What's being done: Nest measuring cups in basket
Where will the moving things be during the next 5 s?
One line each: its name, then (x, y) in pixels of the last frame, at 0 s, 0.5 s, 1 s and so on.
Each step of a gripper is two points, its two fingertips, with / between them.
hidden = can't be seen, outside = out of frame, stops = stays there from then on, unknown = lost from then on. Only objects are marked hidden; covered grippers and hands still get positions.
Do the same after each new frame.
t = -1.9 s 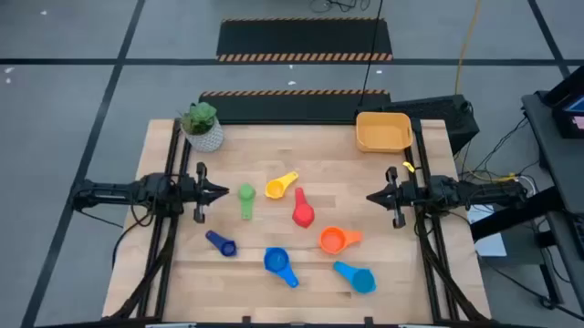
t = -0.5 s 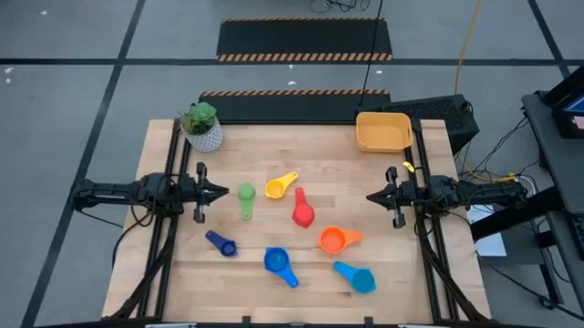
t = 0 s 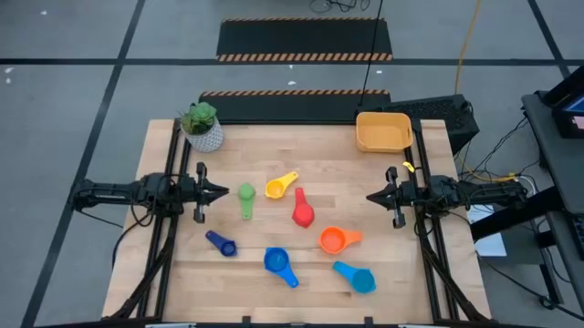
robot's left gripper: (229, 191)/(229, 193) (229, 191)/(229, 193) (229, 191)/(229, 193) (229, 191)/(229, 193) (229, 191)/(229, 193) (228, 189)/(228, 192) (227, 184)/(226, 186) (207, 176)/(207, 178) (228, 174)/(227, 177) (280, 202)/(279, 205) (309, 235)/(308, 238)

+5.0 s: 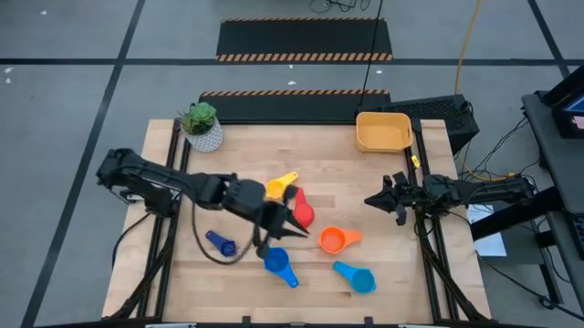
orange measuring cup: (339, 240) (339, 240) (339, 240) (339, 240) (339, 238) (339, 234) (339, 230) (338, 210) (318, 161) (309, 152) (312, 158)
robot's left gripper: (309, 235)/(308, 238) (324, 257)/(323, 259) (335, 254)/(329, 263) (333, 244)/(326, 255) (332, 245)/(325, 255) (330, 241)/(324, 251) (328, 241)/(326, 242) (327, 220)/(326, 222) (316, 177)/(316, 179) (311, 167)/(312, 169) (316, 171)/(316, 173)
robot's right gripper: (366, 201)/(366, 201) (367, 204)/(367, 204) (369, 198)/(369, 198) (369, 198)/(369, 198) (370, 197)/(370, 197) (370, 197)/(370, 197) (370, 197)/(370, 197) (369, 191)/(369, 191) (370, 178)/(370, 178) stops

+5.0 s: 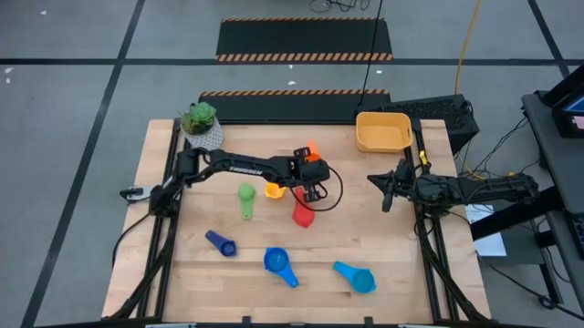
robot's left gripper: (316, 171)/(316, 173) (315, 169)/(317, 176) (315, 167)/(317, 176) (307, 173)/(307, 182) (309, 168)/(308, 183) (313, 173)/(313, 174) (320, 176)/(320, 177) (321, 174)/(323, 182) (318, 164)/(316, 173) (309, 169)/(302, 174) (307, 166)/(299, 169)
robot's right gripper: (368, 177)/(368, 177) (368, 177)/(368, 177) (368, 177)/(368, 177) (367, 178)/(367, 178) (367, 178)/(367, 178) (363, 177)/(363, 177) (357, 177)/(357, 177) stops

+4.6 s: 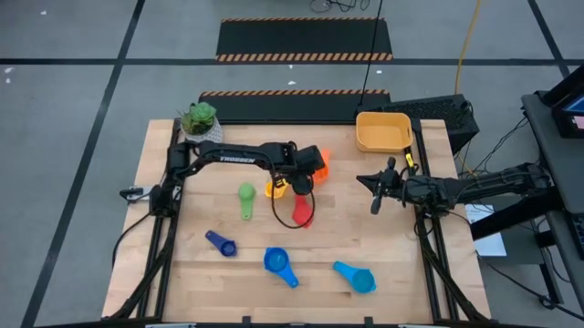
robot's left gripper: (309, 171)/(301, 175) (306, 165)/(299, 168) (306, 169)/(304, 170) (319, 175)/(319, 175) (336, 191)/(336, 192) (333, 184)/(333, 184) (328, 183)/(328, 183) (323, 180)/(324, 182) (323, 178)/(324, 179) (324, 171)/(325, 175) (319, 170)/(321, 175)
robot's right gripper: (357, 177)/(357, 177) (357, 177)/(357, 177) (357, 177)/(357, 177) (356, 172)/(356, 172) (358, 166)/(358, 166) (358, 171)/(358, 171) (344, 176)/(347, 169) stops

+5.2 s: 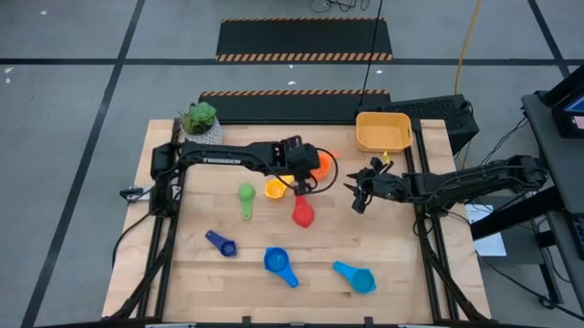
orange measuring cup: (321, 164) (321, 164) (321, 164) (321, 164) (321, 164) (319, 165) (320, 166) (325, 171) (329, 177) stops
robot's left gripper: (308, 163)/(310, 169) (300, 162)/(300, 167) (308, 171)/(308, 177) (313, 174)/(313, 180) (321, 175)/(321, 185) (320, 167)/(320, 179) (319, 177)/(318, 185) (325, 180)/(325, 181) (323, 194)/(323, 195) (321, 198)/(320, 199) (322, 190)/(322, 191)

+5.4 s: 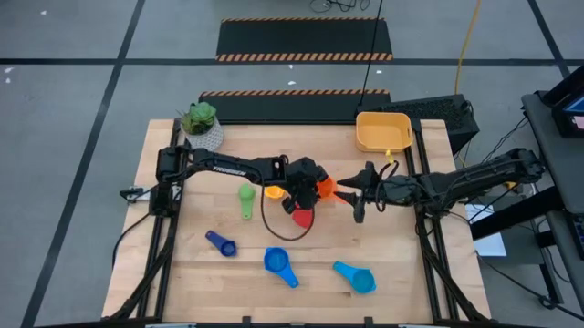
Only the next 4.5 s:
orange measuring cup: (328, 190) (328, 210) (326, 215) (328, 211) (339, 193) (350, 175) (368, 147) (387, 123) (396, 127) (395, 129)
robot's left gripper: (320, 198)/(320, 199) (318, 223)/(317, 224) (318, 225)/(317, 225) (318, 225)/(318, 226) (332, 198)/(326, 207) (317, 156)/(315, 170) (300, 138)/(303, 151) stops
robot's right gripper: (335, 192)/(338, 183) (341, 210)/(341, 199) (333, 222)/(332, 213) (331, 224)/(331, 223) (333, 205)/(333, 205) (345, 173)/(345, 173) (369, 124)/(369, 124) (380, 114)/(380, 114) stops

